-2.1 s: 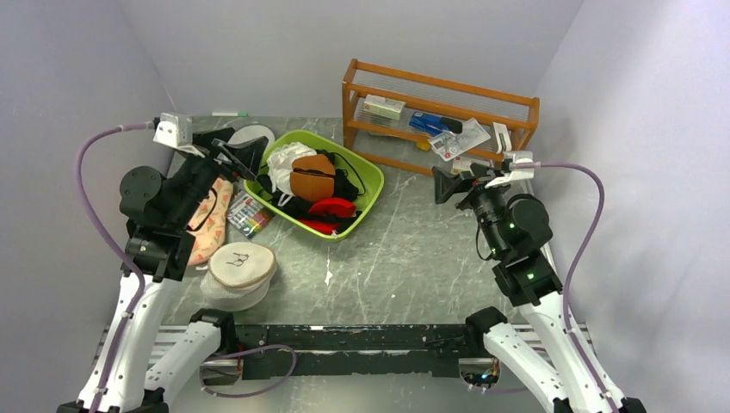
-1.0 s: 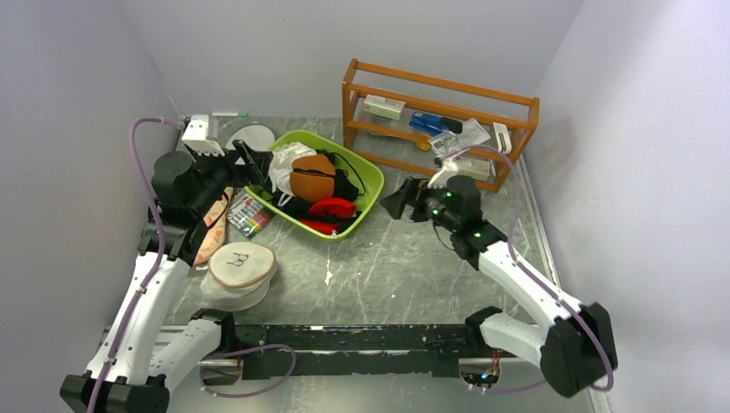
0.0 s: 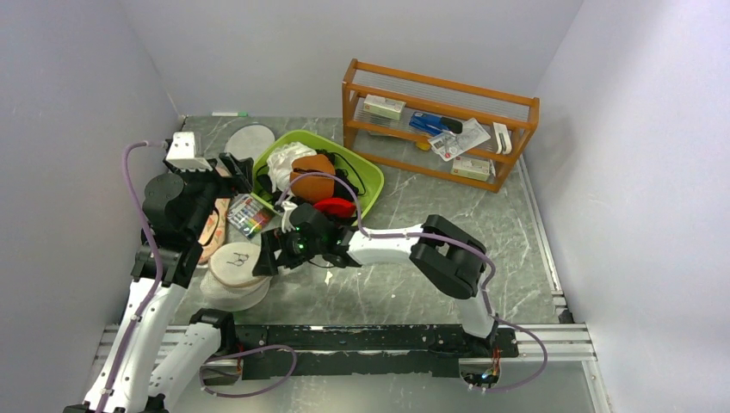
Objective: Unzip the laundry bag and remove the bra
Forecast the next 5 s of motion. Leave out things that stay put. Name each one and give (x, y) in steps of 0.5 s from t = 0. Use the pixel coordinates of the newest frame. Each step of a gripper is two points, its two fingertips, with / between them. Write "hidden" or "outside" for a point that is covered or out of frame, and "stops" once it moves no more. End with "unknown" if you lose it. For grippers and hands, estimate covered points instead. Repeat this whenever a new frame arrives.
white mesh laundry bag: (237, 276) (241, 277) (290, 272) (334, 267) (344, 263) (347, 262) (341, 264) (307, 264) (295, 264) stops
robot's left gripper: (216, 159)/(250, 159) (216, 160)/(250, 159) (224, 163)/(257, 163) (262, 169)/(289, 175) (327, 215)/(343, 225) (344, 243)/(355, 255) (335, 260)/(336, 260) (304, 256)/(304, 256) (292, 253)/(292, 253) stops
robot's right gripper: (254, 272)/(274, 264) (271, 271)/(272, 271) (328, 269)/(329, 269) (363, 267)/(363, 267) (373, 260)/(374, 260) (375, 254)/(376, 254) (361, 246)/(363, 245) (344, 234)/(359, 226) (318, 282)/(327, 272) (302, 285)/(306, 282) (298, 288)/(301, 284)

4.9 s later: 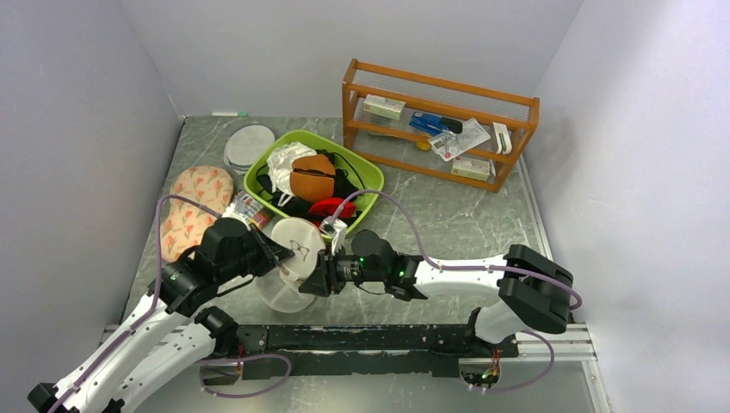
white mesh laundry bag: (290, 264) (290, 264) (290, 264) (291, 264) (295, 265) (300, 266) (301, 261) (302, 264) (302, 266) (305, 267) (309, 269)
robot's left gripper: (293, 253)/(293, 253) (293, 252)/(293, 252) (293, 252)/(293, 252) (293, 252)/(293, 252) (295, 256)/(295, 256) (296, 258)/(305, 253) (275, 237)/(304, 232) (278, 214)/(308, 218) (323, 249)/(343, 268) (324, 259)/(334, 268) (331, 260)/(331, 260)
robot's right gripper: (299, 288)/(303, 285) (296, 286)/(299, 283) (296, 282)/(297, 281) (304, 281)/(305, 281) (333, 274)/(334, 274) (341, 269)/(342, 269) (340, 261)/(341, 261) (341, 260)/(342, 259) (343, 259)/(344, 259) (344, 259)/(345, 259) (347, 254)/(348, 254)

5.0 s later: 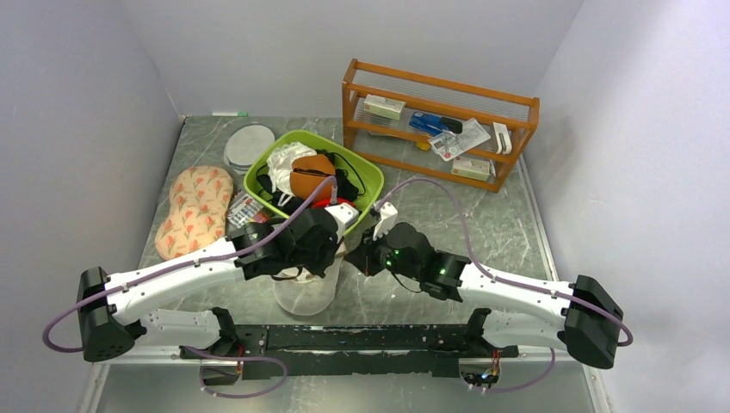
white mesh laundry bag: (309, 269) (331, 274) (341, 273) (341, 275) stops
dark red bra: hidden hidden hidden hidden hidden (354, 262) hidden hidden (358, 276) stops
robot's left gripper: (331, 260)/(331, 260) (337, 257)/(337, 257) (337, 251)/(354, 265) (353, 246)/(363, 252) (355, 246)/(355, 246) (344, 243)/(344, 243) (332, 240)/(343, 248) (354, 233)/(357, 235) (343, 232)/(343, 232) (325, 232)/(332, 238) (348, 234)/(358, 244)
robot's right gripper: (347, 255)/(347, 254) (364, 240)/(364, 239) (366, 241)/(367, 241) (364, 244)/(364, 244) (365, 243)/(366, 243) (371, 229)/(372, 229) (371, 237)/(371, 236) (368, 241)/(369, 241) (367, 236)/(368, 236) (362, 239)/(362, 238) (362, 244)/(363, 244)

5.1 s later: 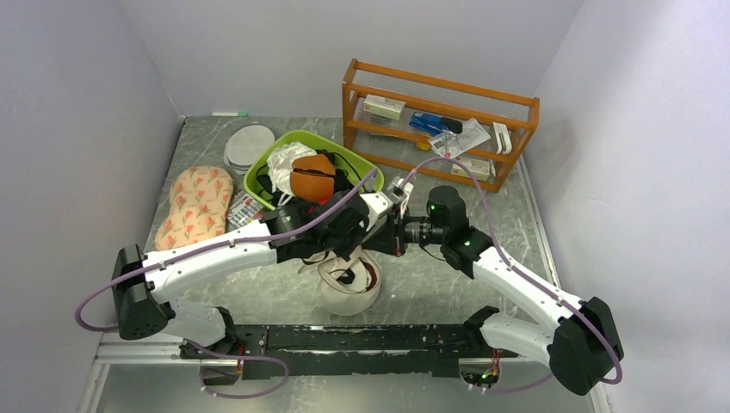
white mesh laundry bag: (347, 276) (348, 276) (347, 275) (343, 274) (346, 269) (343, 262) (336, 258) (329, 265) (324, 270) stops
robot's left gripper: (354, 238)/(357, 242) (343, 241)/(343, 241) (339, 242)/(339, 242) (339, 238)/(339, 238) (341, 235)/(341, 235) (340, 211)/(340, 211) (320, 200)/(320, 200) (295, 232)/(295, 232) (269, 230)/(294, 229) (319, 242)/(338, 252) (337, 251)/(351, 263)
robot's right gripper: (363, 244)/(363, 244) (359, 242)/(359, 242) (352, 243)/(352, 243) (349, 240)/(349, 240) (347, 233)/(349, 230) (374, 243)/(392, 233) (375, 259)/(387, 253) (375, 252)/(378, 251) (363, 255)/(365, 254) stops

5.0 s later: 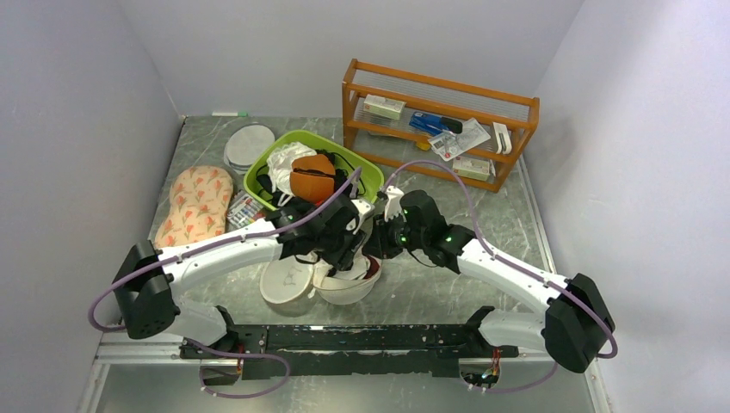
white mesh laundry bag: (321, 274) (322, 274) (323, 274) (327, 273) (322, 270) (300, 273) stops
white bra with black straps: (348, 268) (348, 268) (348, 266) (347, 260) (339, 253) (330, 241) (323, 205) (312, 167) (337, 159) (341, 170) (341, 173)
dark red bra: (360, 269) (362, 270) (361, 271) (359, 275) hidden hidden (325, 264) (326, 263) (328, 262) stops
robot's left gripper: (336, 251)/(351, 263) (343, 258)/(350, 264) (344, 248)/(344, 248) (345, 211)/(345, 211) (343, 199)/(343, 199) (339, 189)/(339, 189) (325, 134)/(325, 134) (311, 90)/(311, 90) (326, 97)/(326, 97) (319, 158)/(319, 158) (307, 163)/(307, 163)
robot's right gripper: (362, 250)/(365, 248) (365, 255)/(368, 254) (365, 252)/(368, 251) (366, 253)/(369, 251) (363, 251)/(370, 247) (365, 252)/(383, 243) (348, 262)/(364, 252) (345, 260)/(351, 257) (350, 253)/(351, 252) (353, 254)/(353, 254) (356, 253)/(357, 253)

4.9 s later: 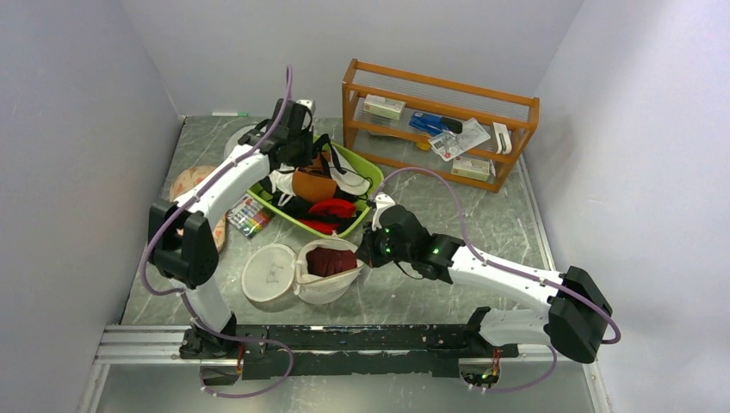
robot's left gripper: (309, 161)/(309, 161) (290, 180)/(294, 181) (271, 183)/(301, 187) (292, 237)/(314, 241) (322, 266)/(338, 274) (330, 275)/(344, 282) (331, 273)/(343, 276) (338, 265)/(347, 268) (347, 258)/(359, 261) (351, 258)/(351, 258) (338, 250)/(338, 250)
robot's right gripper: (356, 254)/(356, 253) (359, 254)/(360, 254) (355, 253)/(355, 253) (349, 254)/(350, 253) (350, 255)/(350, 255) (360, 269)/(360, 269) (360, 281)/(361, 281) (359, 275)/(360, 275) (359, 273)/(359, 273) (359, 273)/(359, 273) (356, 266)/(356, 266)

